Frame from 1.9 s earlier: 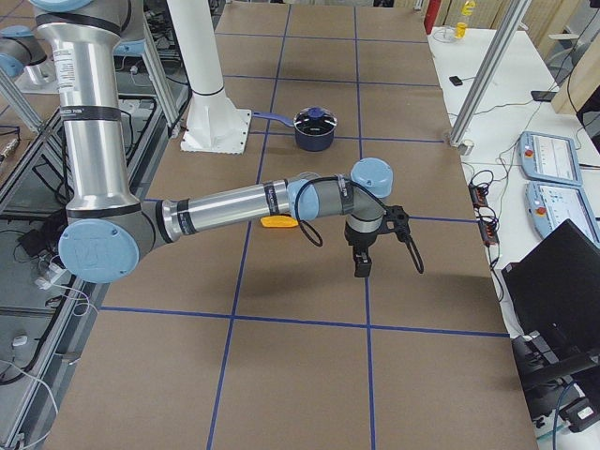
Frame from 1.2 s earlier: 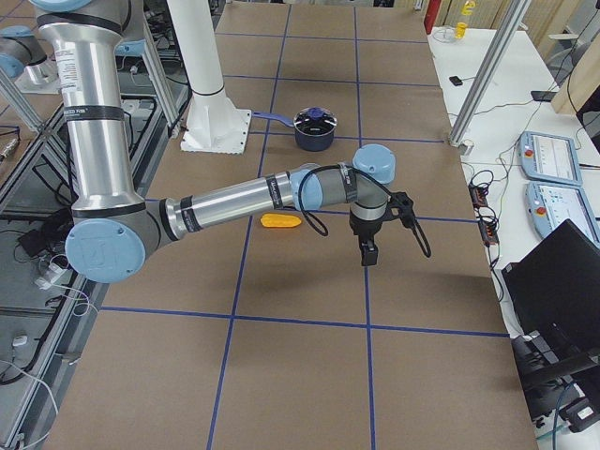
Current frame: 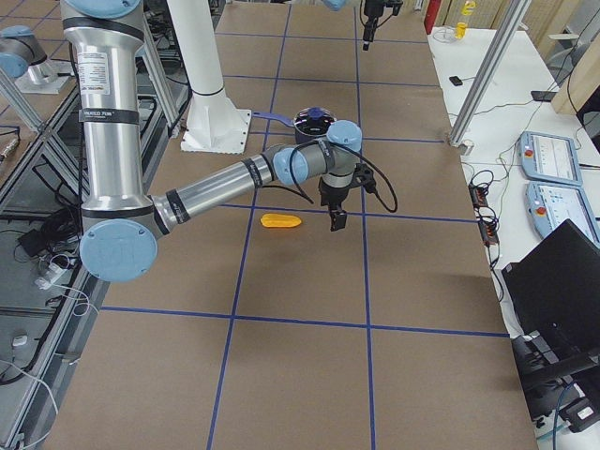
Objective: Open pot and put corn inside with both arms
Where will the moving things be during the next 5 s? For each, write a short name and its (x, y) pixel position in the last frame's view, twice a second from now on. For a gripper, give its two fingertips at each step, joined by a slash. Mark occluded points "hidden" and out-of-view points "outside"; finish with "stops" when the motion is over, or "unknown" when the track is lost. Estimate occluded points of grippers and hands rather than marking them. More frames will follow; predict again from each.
yellow corn cob: (280, 221) (280, 221) (280, 221) (280, 221) (280, 221) (280, 221) (280, 221) (280, 221) (283, 219) (288, 216) (292, 210)
robot's left gripper: (369, 41)/(365, 49) (357, 64)/(350, 73) (344, 79)/(334, 89) (334, 88)/(322, 97) (329, 91)/(317, 100) (327, 93)/(315, 101) (318, 100)/(305, 108) (313, 105)/(299, 113) (314, 109)/(300, 117) (315, 112)/(302, 121) (318, 110)/(305, 119)
robot's right gripper: (325, 206)/(335, 229) (298, 196)/(302, 217) (290, 195)/(293, 216) (285, 202)/(288, 222) (280, 210)/(283, 230) (274, 213)/(277, 232) (271, 216)/(274, 232) (269, 217)/(271, 231) (271, 218)/(272, 227) (277, 213)/(279, 222) (280, 210)/(281, 219)

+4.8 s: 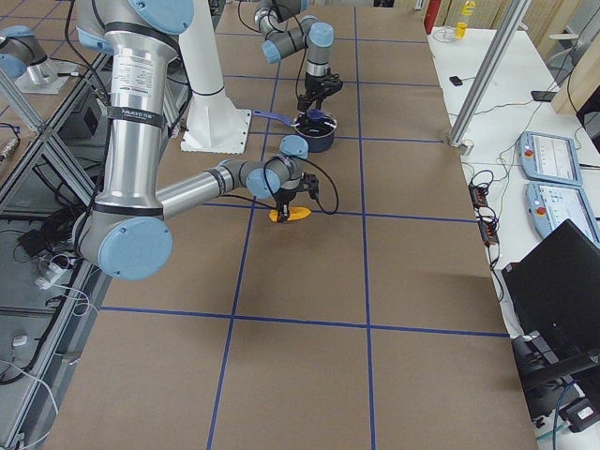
yellow corn cob: (290, 214) (297, 204) (304, 193) (312, 172) (318, 154) (322, 134) (324, 113) (316, 126) (312, 132) stops
glass lid with blue knob: (315, 119) (315, 119) (315, 119) hidden hidden hidden (352, 71) (354, 60) (350, 58) (344, 63) (342, 67)
robot's left gripper: (317, 111)/(304, 119) (318, 111)/(307, 119) (319, 112)/(308, 120) (318, 115)/(310, 121) (324, 109)/(317, 114) (339, 87)/(332, 92) (354, 65)/(347, 69) (358, 51)/(350, 56) (351, 46)/(344, 51) (346, 53)/(339, 57) (344, 56)/(337, 59)
robot's right gripper: (278, 212)/(280, 221) (283, 206)/(285, 215) (292, 192)/(294, 201) (302, 170)/(304, 179) (307, 155)/(309, 164) (312, 134)/(315, 143) (313, 114)/(317, 122) (308, 105)/(315, 119) (310, 98)/(318, 115) (319, 94)/(327, 111) (320, 95)/(328, 113)

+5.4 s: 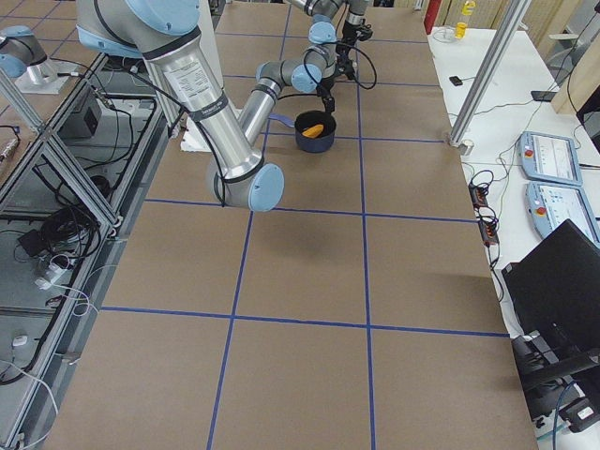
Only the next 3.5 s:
robot's left gripper: (343, 58)/(336, 61) (346, 56)/(336, 60) (365, 23)/(357, 29) outside/(357, 4) outside outside stops
robot's right gripper: (320, 97)/(328, 114) (322, 97)/(330, 114) (343, 109)/(349, 127) (370, 133)/(374, 152) (389, 179)/(397, 200) (365, 240)/(367, 267) (340, 270)/(339, 299) (338, 271)/(337, 301)

